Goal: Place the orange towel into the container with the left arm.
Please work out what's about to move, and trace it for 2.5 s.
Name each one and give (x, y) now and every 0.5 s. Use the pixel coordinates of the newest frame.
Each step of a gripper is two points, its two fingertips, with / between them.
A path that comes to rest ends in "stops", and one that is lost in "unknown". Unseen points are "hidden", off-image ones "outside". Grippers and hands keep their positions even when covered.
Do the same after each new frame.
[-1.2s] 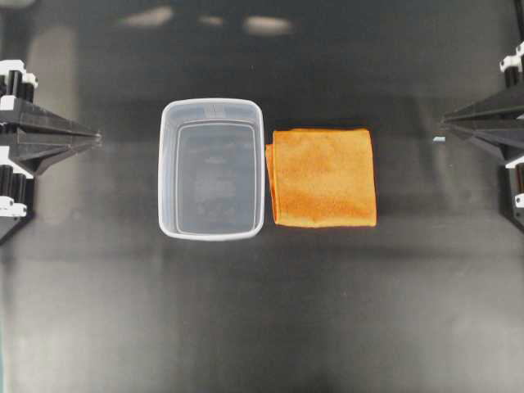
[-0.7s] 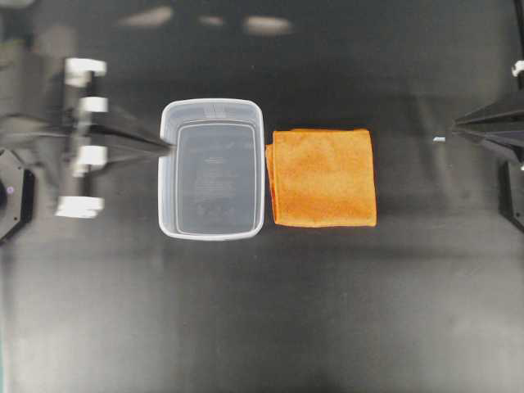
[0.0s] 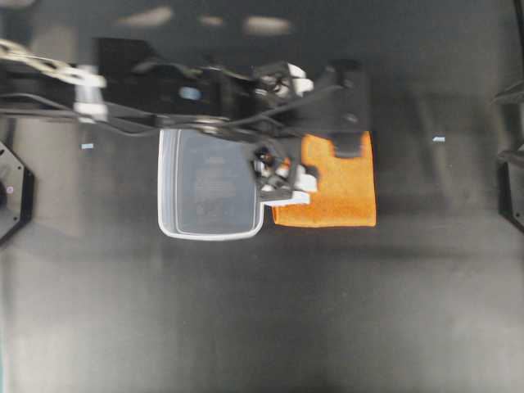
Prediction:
orange towel: (323, 178) (323, 178) (323, 178) (333, 179) (270, 174) (212, 168)
left gripper: (303, 113)/(306, 175) (320, 133)/(314, 192) (319, 147)/(311, 200) (323, 169)/(321, 178) (247, 157)/(245, 165) (193, 152)/(192, 160)

